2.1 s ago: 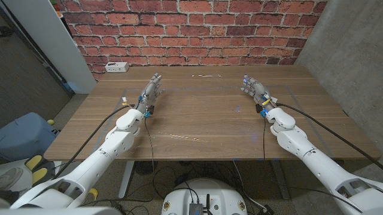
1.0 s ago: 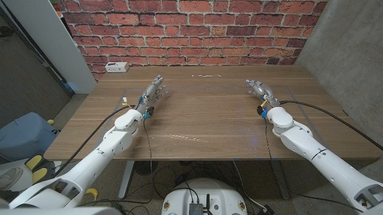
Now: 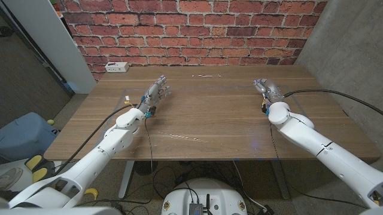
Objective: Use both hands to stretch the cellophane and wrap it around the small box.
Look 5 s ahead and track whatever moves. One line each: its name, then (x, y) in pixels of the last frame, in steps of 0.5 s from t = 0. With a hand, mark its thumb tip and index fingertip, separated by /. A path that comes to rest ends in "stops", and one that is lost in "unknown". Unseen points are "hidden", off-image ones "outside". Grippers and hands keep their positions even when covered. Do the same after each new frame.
small white box: hidden hidden hidden hidden hidden hidden hidden hidden hidden (255, 93) (248, 89)
right robot hand: (256, 85)/(254, 82) (257, 88)/(258, 84) (259, 91)/(262, 86) (260, 93)/(266, 88) (261, 97)/(268, 91) (261, 99)/(269, 95) (259, 103)/(266, 98) (257, 104)/(262, 98) (254, 100)/(258, 93) (251, 96)/(254, 88) (244, 93)/(244, 84)

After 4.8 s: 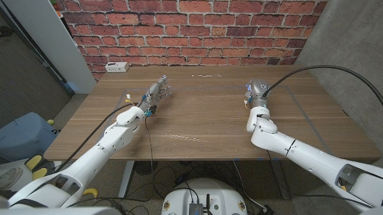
small white box: (251, 90) (243, 88) (234, 87) (223, 89) (214, 94) (207, 99) (200, 105) (194, 110) (193, 113) stops
right robot hand: (247, 94)/(248, 85) (239, 92)/(239, 84) (231, 92)/(228, 83) (222, 93)/(217, 86) (214, 98)/(208, 91) (207, 103)/(201, 96) (200, 108)/(194, 102) (195, 113)/(188, 107) (195, 116)/(187, 109) (194, 118)/(187, 109) (194, 113)/(188, 102)

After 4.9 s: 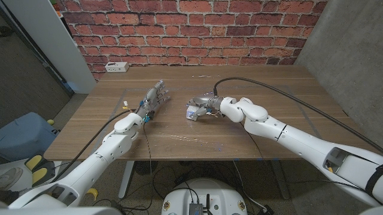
left robot hand: (163, 84)/(162, 81) (165, 83)/(163, 81) (167, 85)/(165, 82) (169, 92)/(166, 88) (170, 98)/(167, 93) (172, 104)/(168, 99) (172, 112)/(169, 105) (172, 121)/(171, 111) (172, 127)/(171, 116) (170, 131)/(170, 118) (169, 134)/(170, 121)
right robot hand: (195, 114)/(187, 105) (190, 107)/(190, 94) (194, 100)/(194, 90) (199, 103)/(201, 93) (205, 106)/(207, 96) (211, 110)/(214, 100) (216, 117)/(220, 106) (221, 124)/(227, 113) (227, 132)/(233, 119) (233, 141)/(237, 125) (237, 147)/(239, 130)

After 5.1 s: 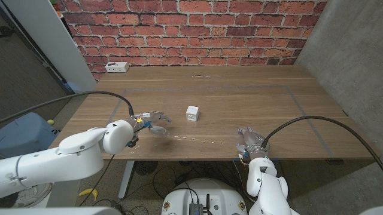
left robot hand: (169, 134)/(171, 121) (169, 135)/(171, 122) (170, 136)/(171, 123) (171, 136)/(172, 122) (172, 137)/(172, 120) (173, 138)/(172, 115) (175, 140)/(175, 115) (177, 141)/(177, 115) (173, 140)/(172, 116) (169, 135)/(164, 120) (166, 127)/(163, 121)
right robot hand: (236, 146)/(239, 131) (235, 145)/(239, 136) (233, 140)/(236, 135) (230, 129)/(234, 124) (231, 121)/(233, 116) (230, 117)/(230, 113) (228, 110)/(226, 108) (225, 104)/(223, 102) (223, 99)/(221, 96) (224, 95)/(222, 92) (227, 94)/(226, 91)

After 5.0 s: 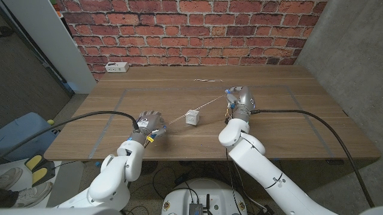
small white box: (192, 118) (193, 115) (192, 114) (191, 113) (191, 110) (193, 107) stops
clear cellophane sheet: (195, 106) (195, 105) (194, 103) (194, 101) (193, 99) stops
left robot hand: (166, 127)/(163, 121) (164, 120)/(163, 116) (162, 112)/(160, 109) (161, 104)/(159, 101) (160, 96)/(158, 92) (160, 89)/(159, 86) (162, 87)/(161, 84) (165, 86)/(163, 83) (167, 87)/(165, 84) (168, 87)/(166, 82) (168, 84)/(165, 76)
right robot hand: (227, 94)/(226, 91) (230, 96)/(229, 92) (232, 96)/(230, 92) (232, 94)/(230, 90) (232, 90)/(230, 87) (230, 88)/(228, 84) (229, 86)/(227, 83) (228, 85)/(226, 82) (227, 84)/(228, 81) (228, 82)/(231, 78) (229, 81)/(233, 76)

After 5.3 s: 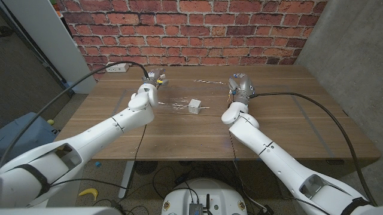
left robot hand: (168, 81)/(164, 70) (172, 84)/(169, 75) (176, 86)/(173, 80) (176, 91)/(173, 86) (175, 97)/(172, 92) (174, 103)/(171, 99) (174, 107)/(172, 102) stops
right robot hand: (230, 80)/(233, 75) (228, 82)/(231, 77) (227, 84)/(229, 78) (226, 86)/(228, 79) (226, 87)/(228, 81) (226, 92)/(228, 83) (225, 99)/(227, 87) (222, 108)/(223, 93) (221, 112)/(222, 97) (220, 112)/(220, 102) (218, 110)/(218, 106)

